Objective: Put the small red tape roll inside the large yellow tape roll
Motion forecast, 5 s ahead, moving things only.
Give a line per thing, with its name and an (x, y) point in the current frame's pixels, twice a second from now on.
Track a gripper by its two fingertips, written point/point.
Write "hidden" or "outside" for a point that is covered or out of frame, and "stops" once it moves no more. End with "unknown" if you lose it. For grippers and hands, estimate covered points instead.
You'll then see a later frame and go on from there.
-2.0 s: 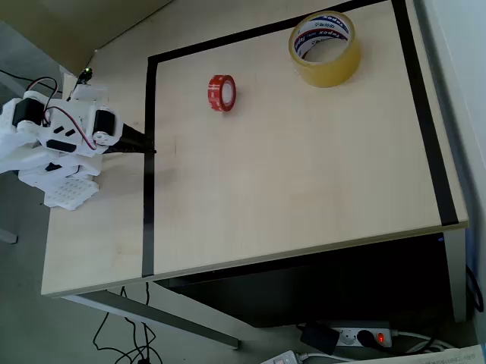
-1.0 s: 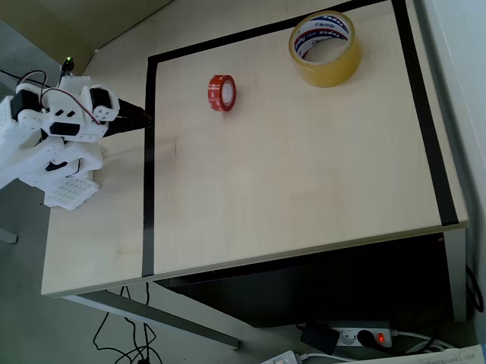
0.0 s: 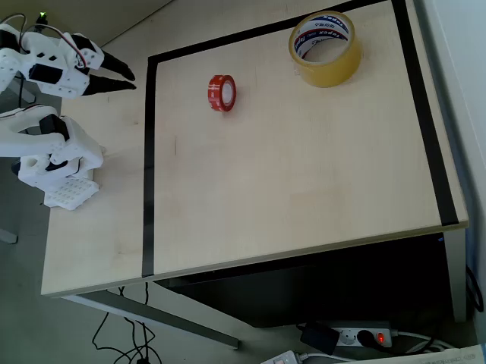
small red tape roll: (222, 93) (222, 93) (222, 93) (222, 93) (223, 94) (228, 99) (234, 100) (241, 105) stops
gripper: (135, 84)/(136, 82) (159, 91)/(159, 91) (174, 99)/(174, 99) (193, 93)/(193, 93) (206, 89)/(206, 89) (223, 97)/(223, 97) (222, 97)/(222, 97) (207, 106)/(219, 92) (209, 118)/(225, 103) (223, 118)/(241, 101) (230, 118)/(243, 106)

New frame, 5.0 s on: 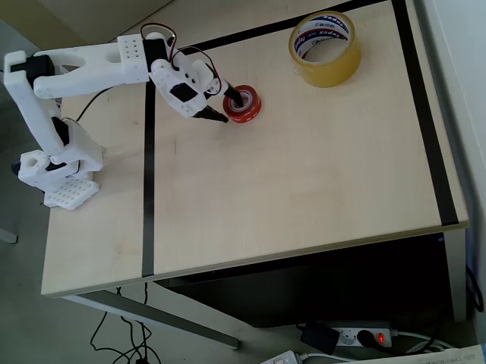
small red tape roll: (241, 104) (236, 72) (231, 39) (219, 21) (194, 47) (240, 28) (280, 16) (295, 30) (310, 40) (322, 55) (322, 55)
gripper: (230, 118)/(243, 106) (230, 119)/(235, 114) (232, 84)/(236, 77) (228, 42)/(231, 34) (181, 68)/(183, 60) (241, 38)/(244, 30) (281, 36)/(284, 28) (292, 52)/(295, 44) (294, 49)/(300, 35) (277, 61)/(290, 39) (224, 44)/(224, 44)

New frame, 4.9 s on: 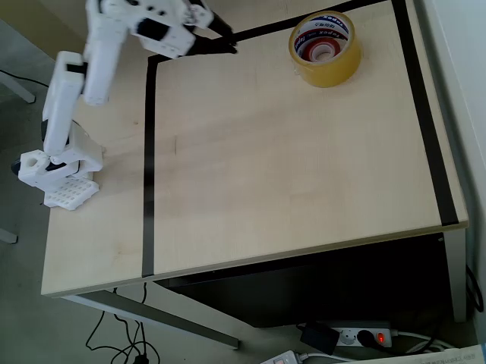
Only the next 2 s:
gripper: (237, 48)/(237, 48) (164, 58)/(164, 58) (159, 110)/(159, 110) (157, 136)/(157, 136) (159, 146)/(159, 146)

